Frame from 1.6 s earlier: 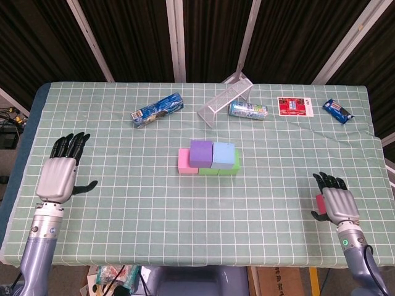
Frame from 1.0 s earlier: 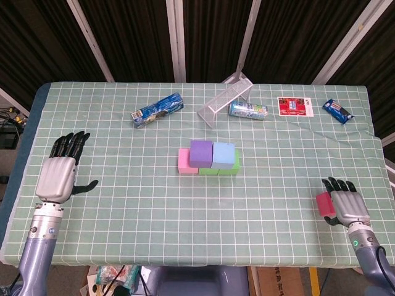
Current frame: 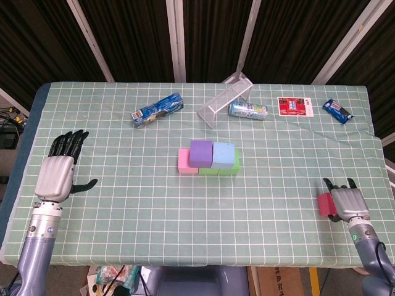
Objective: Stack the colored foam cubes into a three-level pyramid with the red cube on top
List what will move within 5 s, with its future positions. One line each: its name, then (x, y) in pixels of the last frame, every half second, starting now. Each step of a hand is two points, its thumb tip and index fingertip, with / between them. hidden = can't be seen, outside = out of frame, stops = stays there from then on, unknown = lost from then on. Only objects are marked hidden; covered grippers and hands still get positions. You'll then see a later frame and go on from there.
red foam cube: (330, 204) (312, 199) (290, 195) (281, 183) (281, 180) (281, 180) (281, 172) (278, 147) (242, 137) (203, 145) (210, 141)
right robot hand: (328, 215)/(324, 179) (311, 211)/(307, 174) (289, 206)/(286, 169) (278, 194)/(277, 158) (281, 193)/(281, 159) (284, 191)/(284, 157) (283, 183)/(285, 147) (279, 158)/(285, 117) (243, 148)/(245, 104) (205, 156)/(200, 115) (210, 153)/(212, 111)

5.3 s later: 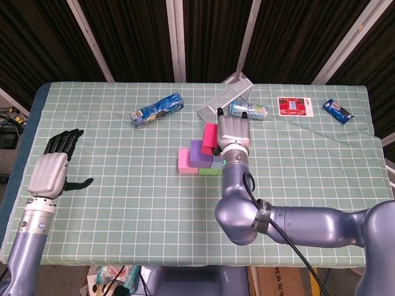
right robot hand: (213, 150)/(219, 109) (211, 155)/(217, 115) stops

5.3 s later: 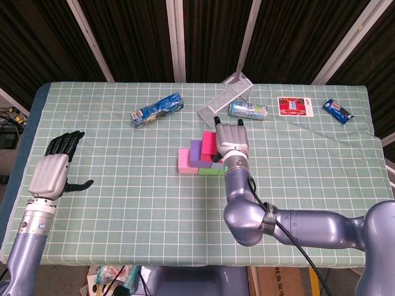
robot's right hand: (219, 147) (218, 146) (218, 147) (218, 146) (218, 146) (217, 147) (218, 146) (218, 147) (218, 146) (217, 138) (216, 136)

